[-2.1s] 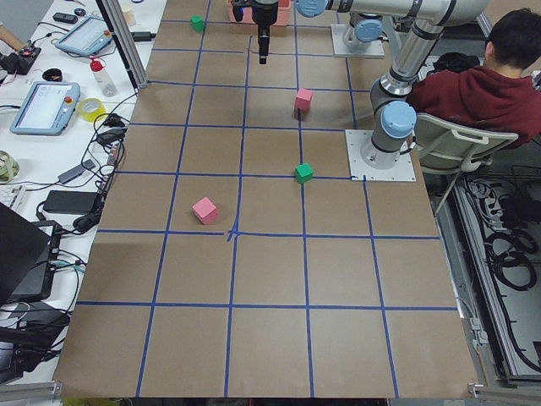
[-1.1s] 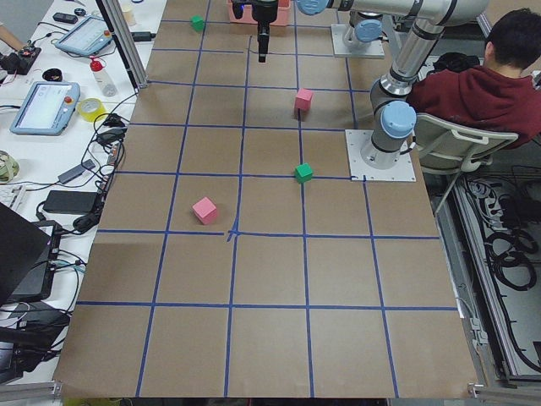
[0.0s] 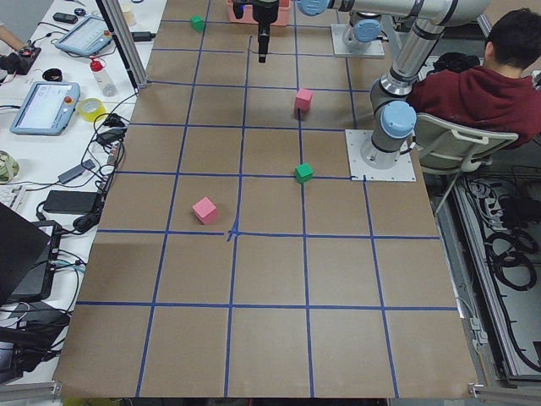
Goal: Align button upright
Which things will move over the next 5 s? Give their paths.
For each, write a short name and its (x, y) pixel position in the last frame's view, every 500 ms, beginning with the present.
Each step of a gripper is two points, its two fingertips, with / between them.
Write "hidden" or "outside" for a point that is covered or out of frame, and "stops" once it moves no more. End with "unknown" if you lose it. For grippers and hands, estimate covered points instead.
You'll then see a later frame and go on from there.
robot's right gripper: outside outside outside outside (256, 3)/outside (258, 10)/(259, 2) (259, 14)/(260, 7) (260, 14)/(260, 10) (256, 2)/outside outside (239, 0)/outside

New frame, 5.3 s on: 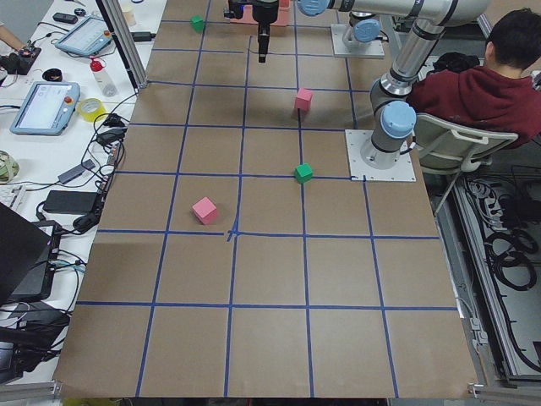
yellow-capped black push button: (232, 14) (230, 40) (228, 64) (229, 79) (230, 87) stops
robot's left gripper: (262, 63)/(262, 47) (262, 63)/(262, 47) (262, 63)/(262, 47) (262, 63)/(262, 47) (262, 63)/(262, 47) (262, 63)/(262, 47) (248, 63)/(249, 48) (239, 64)/(243, 50) (234, 73)/(237, 58) (228, 86)/(230, 72) (230, 93)/(231, 79)
robot's right gripper: (235, 16)/(235, 12) (231, 48)/(232, 43) (227, 72)/(229, 67) (229, 87)/(230, 82) (230, 91)/(231, 85) (228, 76)/(229, 66) (229, 38)/(232, 28) (240, 0)/outside outside outside outside

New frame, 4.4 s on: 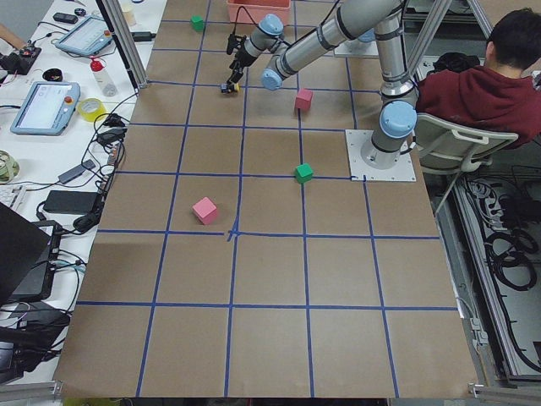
yellow-capped black push button: (230, 88) (230, 88) (230, 88) (230, 85) (230, 80) (230, 74) (235, 73) (242, 76) (244, 77) stops
robot's left gripper: (228, 84)/(230, 70) (230, 92)/(231, 79) (232, 94)/(232, 82) (232, 94)/(233, 85) (230, 87)/(230, 82) (228, 74)/(229, 68) (243, 78)/(242, 73) (245, 78)/(242, 73) (245, 79)/(242, 74) (250, 77)/(246, 71) (251, 78)/(247, 73)

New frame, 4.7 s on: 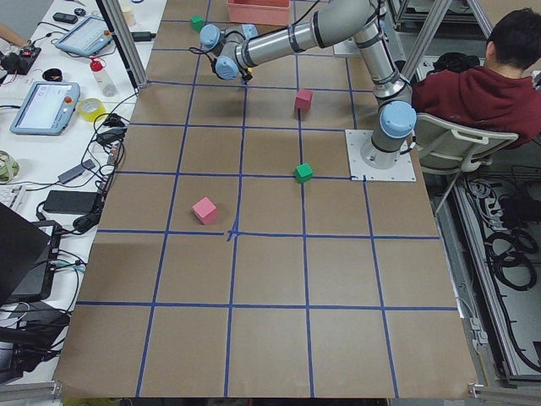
robot's left gripper: (251, 76)/(247, 71) (250, 82)/(244, 73) (240, 84)/(232, 69) (234, 72)/(233, 56) (234, 62)/(242, 47) (233, 58)/(241, 43) (246, 59)/(251, 43) (258, 61)/(260, 44) stops

